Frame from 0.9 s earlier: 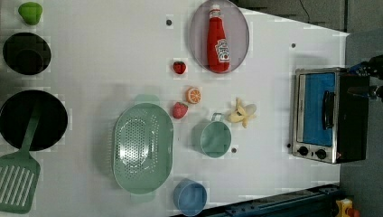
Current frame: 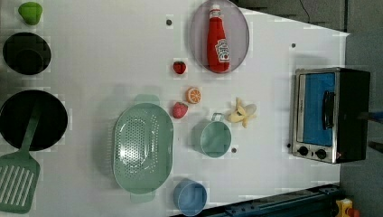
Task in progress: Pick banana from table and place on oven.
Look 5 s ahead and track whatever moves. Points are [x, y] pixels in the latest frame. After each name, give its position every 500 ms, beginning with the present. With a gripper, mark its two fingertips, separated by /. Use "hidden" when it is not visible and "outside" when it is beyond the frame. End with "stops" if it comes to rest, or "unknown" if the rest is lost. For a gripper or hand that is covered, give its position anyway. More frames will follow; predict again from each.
peeled toy banana: [242, 113] [242, 113] [242, 114] [242, 115] [241, 120] [265, 122] [343, 101] [378, 104] [378, 116] [377, 125] [363, 117]
robot gripper: [358, 116]/[369, 144] [279, 109]/[292, 132] [261, 109]/[271, 128] [243, 109]/[250, 123] [242, 116]/[247, 123] [266, 116]/[272, 125] [347, 93]/[354, 106] outside outside outside [365, 108]/[378, 125]

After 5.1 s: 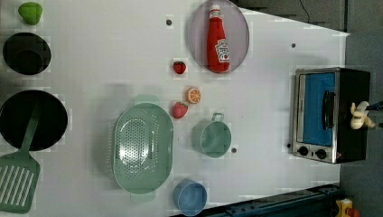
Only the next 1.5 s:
robot gripper: [365, 108]/[378, 125] [368, 90]/[374, 107] [357, 72]/[361, 97] [358, 91]/[373, 118]

